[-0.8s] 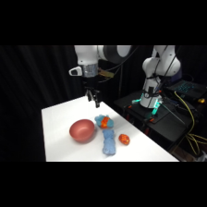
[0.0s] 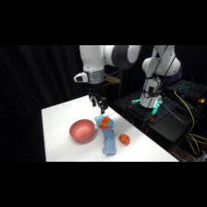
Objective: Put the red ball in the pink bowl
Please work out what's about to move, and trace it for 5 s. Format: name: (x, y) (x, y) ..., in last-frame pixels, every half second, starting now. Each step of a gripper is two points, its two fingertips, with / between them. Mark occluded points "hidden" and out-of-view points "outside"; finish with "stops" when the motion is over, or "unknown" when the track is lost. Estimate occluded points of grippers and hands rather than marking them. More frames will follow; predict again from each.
red patterned ball: (124, 139) (124, 139) (124, 139) (124, 139) (123, 139) (122, 139) (120, 136) (113, 124) (102, 120) (89, 119) (87, 121)
gripper: (94, 106)/(102, 113) (106, 120)/(117, 129) (114, 127)/(124, 136) (120, 132)/(131, 141) (121, 137)/(132, 146) (121, 141)/(123, 143) (121, 139)/(122, 140) (114, 127)/(115, 128) (102, 122)/(102, 123) (88, 122)/(89, 123) (86, 125)/(86, 127)

